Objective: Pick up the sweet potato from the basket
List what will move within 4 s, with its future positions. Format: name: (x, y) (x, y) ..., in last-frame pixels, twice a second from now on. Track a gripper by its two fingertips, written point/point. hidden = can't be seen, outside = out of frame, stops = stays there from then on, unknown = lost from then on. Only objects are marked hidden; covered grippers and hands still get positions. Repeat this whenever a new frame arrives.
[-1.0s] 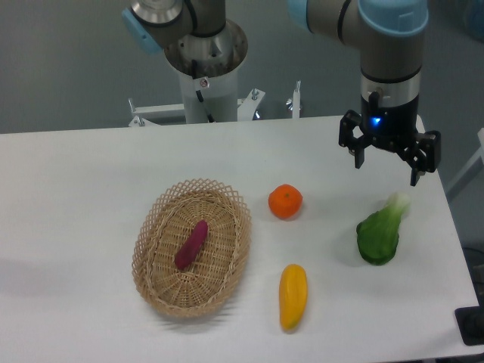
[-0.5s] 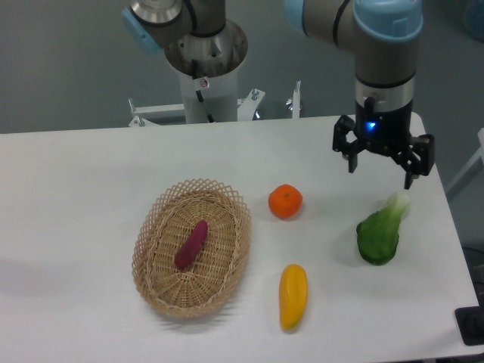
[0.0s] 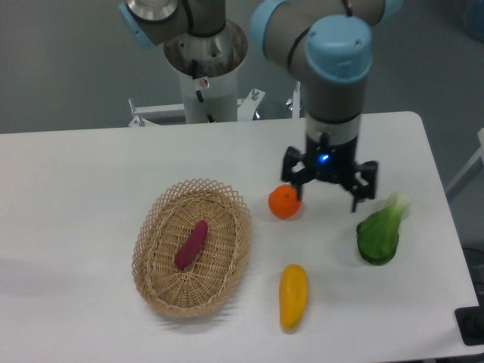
purple sweet potato: (191, 245) (191, 245) (191, 245) (191, 245) (191, 245) (188, 245) (198, 246) (259, 249) (332, 233)
gripper: (354, 207)/(303, 197) (276, 239)/(232, 227) (221, 254)/(182, 239) (203, 251)/(167, 235) (206, 251)/(170, 235) (199, 250)/(181, 241) (196, 250)/(187, 245) (259, 257)/(248, 253) (362, 227)/(349, 222)

